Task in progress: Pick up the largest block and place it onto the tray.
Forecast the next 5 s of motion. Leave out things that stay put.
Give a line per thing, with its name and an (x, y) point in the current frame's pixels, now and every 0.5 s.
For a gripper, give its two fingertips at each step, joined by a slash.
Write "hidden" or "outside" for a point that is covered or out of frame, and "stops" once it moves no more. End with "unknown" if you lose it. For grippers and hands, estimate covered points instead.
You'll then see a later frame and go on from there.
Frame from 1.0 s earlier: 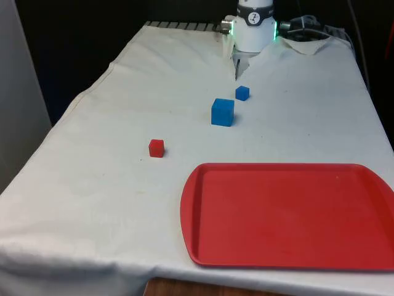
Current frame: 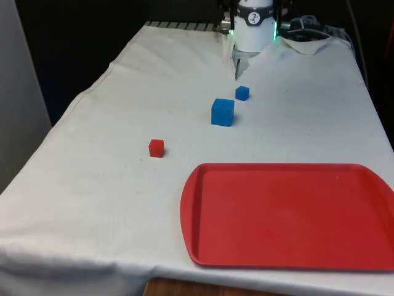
large blue cube: (223, 112) (223, 112) (223, 112) (223, 112) (223, 112) (222, 112) (217, 112) (214, 111) (212, 105) stops
black two-finger gripper: (232, 30)/(278, 28) (222, 47)/(266, 46) (210, 63)/(251, 62) (204, 71)/(243, 72) (203, 88)/(241, 90) (203, 101)/(237, 106) (204, 112)/(228, 116) (202, 114)/(225, 118) (200, 108)/(224, 112) (198, 104)/(224, 108) (199, 106)/(226, 111)

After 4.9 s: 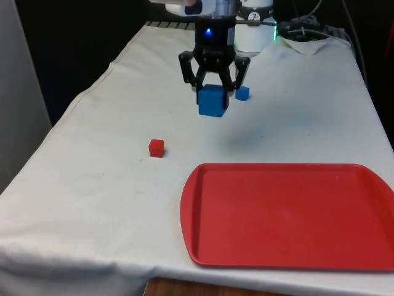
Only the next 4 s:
large blue cube: (212, 101) (218, 112) (227, 129) (240, 155) (247, 177) (251, 190) stops
black two-finger gripper: (198, 104)/(225, 109) (203, 115)/(232, 120) (211, 132)/(242, 139) (223, 156)/(255, 164) (227, 174)/(265, 183) (228, 179)/(272, 190) (228, 166)/(276, 178) (227, 153)/(280, 165) (229, 126)/(283, 138)

